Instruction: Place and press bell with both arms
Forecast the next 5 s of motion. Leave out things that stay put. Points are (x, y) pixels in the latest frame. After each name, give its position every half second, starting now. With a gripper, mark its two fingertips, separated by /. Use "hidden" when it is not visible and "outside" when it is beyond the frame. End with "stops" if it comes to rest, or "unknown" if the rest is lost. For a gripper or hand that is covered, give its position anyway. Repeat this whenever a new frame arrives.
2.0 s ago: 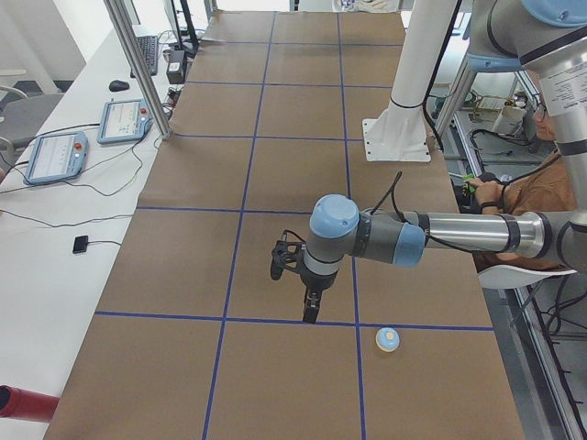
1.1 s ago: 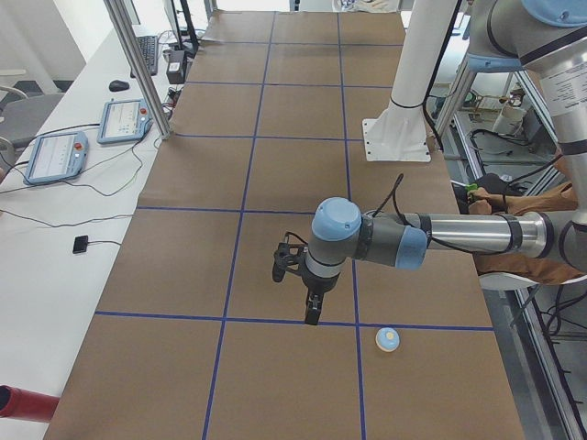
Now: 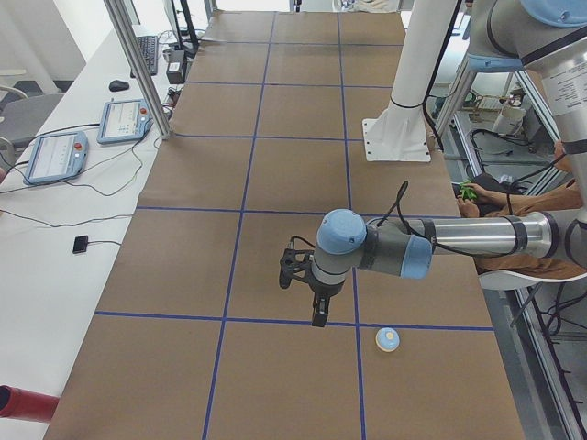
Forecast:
robot's left gripper: (316, 321)/(319, 288) (331, 341)/(332, 307) (340, 345)/(345, 314) (360, 343)/(366, 314) (375, 342)/(379, 313) (378, 347)/(382, 318) (378, 348)/(383, 320) (381, 351)/(386, 322) (384, 353)/(388, 324) (385, 353)/(389, 326) (386, 352)/(390, 329)

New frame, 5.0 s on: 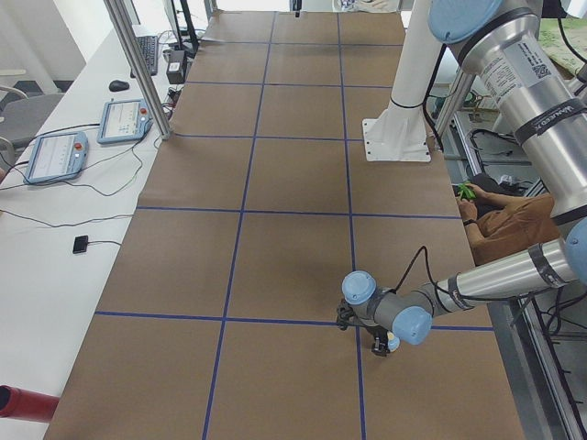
small blue bell: (387, 339) hidden hidden hidden (299, 164) (289, 128) (289, 129) (290, 132) stops
robot's left gripper: (386, 352)/(390, 330) (386, 330)/(389, 310) (364, 291)/(367, 272) (319, 231)/(321, 214) (297, 175)/(299, 161) (289, 137)/(290, 127) (288, 138)/(288, 129) (290, 139)/(290, 130) (291, 141)/(292, 131) (279, 132)/(279, 119) (274, 148)/(275, 132)
robot's right gripper: (299, 19)/(296, 13) (299, 19)/(296, 13) (299, 19)/(296, 13) (298, 19)/(296, 13) (299, 19)/(296, 13) (299, 20)/(297, 14) (300, 20)/(297, 14) (299, 20)/(297, 14) (297, 22)/(294, 16) (281, 29)/(278, 23) (266, 64)/(265, 57)

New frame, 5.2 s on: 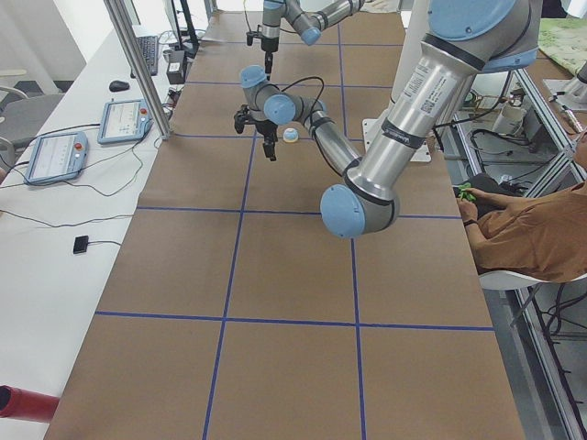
robot's left gripper: (274, 161)/(276, 144) (272, 197)/(278, 177) (272, 206)/(279, 186) (273, 206)/(280, 186) (273, 206)/(280, 185) (273, 206)/(280, 185) (273, 205)/(280, 185) (273, 204)/(280, 183) (272, 210)/(279, 189) (268, 240)/(279, 216) (261, 288)/(271, 259)
robot's right gripper: (268, 81)/(268, 74) (279, 109)/(280, 109) (285, 121)/(285, 121) (288, 125)/(288, 125) (291, 127)/(291, 127) (291, 129)/(291, 129) (290, 131)/(290, 131) (283, 119)/(283, 119) (277, 78)/(277, 78) (278, 51)/(278, 46) (285, 22)/(283, 14)

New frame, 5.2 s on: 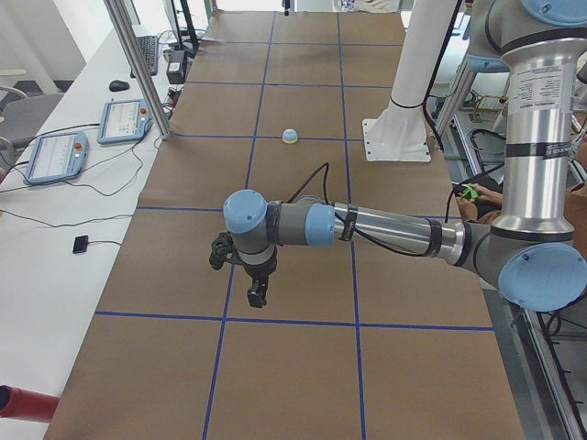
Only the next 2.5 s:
robot's left gripper: (263, 304)/(272, 273) (265, 315)/(277, 283) (265, 316)/(278, 285) (269, 313)/(284, 283) (278, 327)/(291, 296) (279, 321)/(288, 290)

